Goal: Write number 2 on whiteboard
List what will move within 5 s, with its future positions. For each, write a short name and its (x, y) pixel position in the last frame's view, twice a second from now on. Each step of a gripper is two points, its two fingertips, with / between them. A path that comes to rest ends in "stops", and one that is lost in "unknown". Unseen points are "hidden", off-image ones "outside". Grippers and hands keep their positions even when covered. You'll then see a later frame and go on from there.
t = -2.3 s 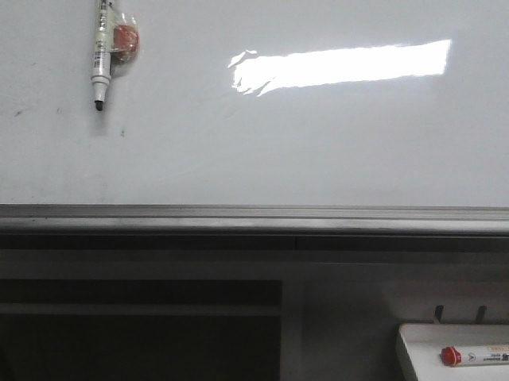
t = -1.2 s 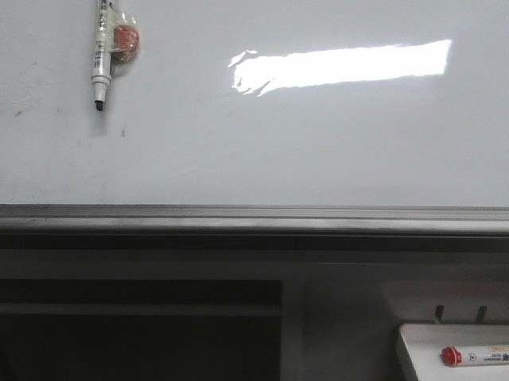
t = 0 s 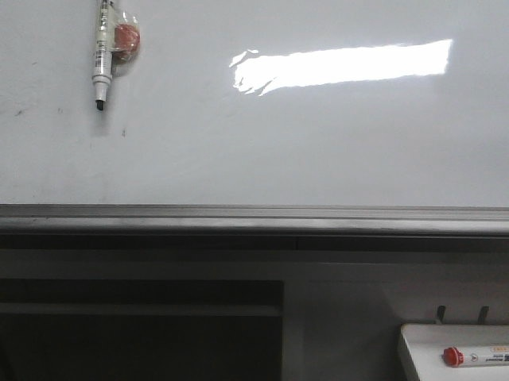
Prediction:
white black-tipped marker with taped red magnet: (106, 40) (106, 40) (106, 40) (123, 51) (104, 18) (56, 13) (45, 14) (27, 10) (19, 5) (81, 10) (143, 16)
black robot gripper: outside (25, 6)/(0, 10) (113, 37)/(72, 48) (141, 74)/(108, 79) (106, 56)/(78, 50) (47, 52)/(23, 45) (35, 54)/(11, 47) outside outside outside outside

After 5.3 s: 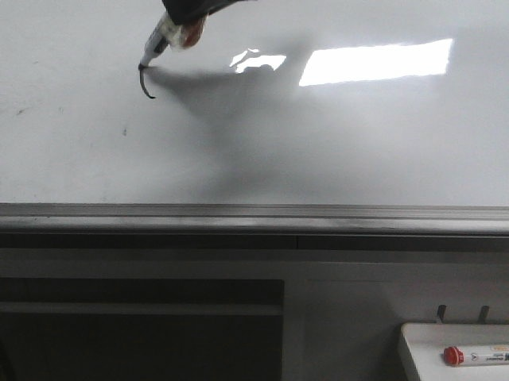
white black-tipped marker with taped red magnet: (180, 19) (251, 5) (198, 82) (169, 116) (374, 87) (347, 2) hidden hidden hidden hidden hidden
black robot gripper: (173, 17)/(191, 16) outside (173, 94)/(193, 95) (161, 110)/(182, 111) (369, 82)/(391, 85) outside outside outside outside outside outside

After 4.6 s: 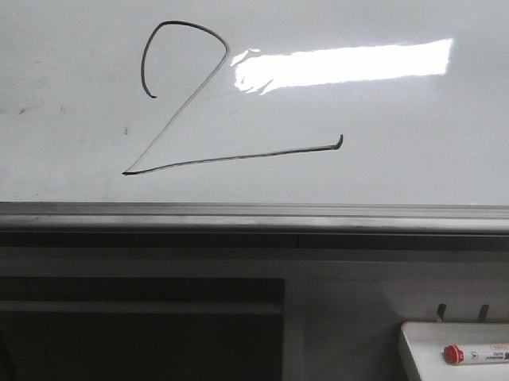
white black-tipped marker with taped red magnet: hidden hidden hidden (32, 56) (36, 76) stops
black robot gripper: outside outside outside (62, 82)/(23, 90) (56, 53)/(13, 64) (21, 29)/(0, 33) outside outside outside outside outside

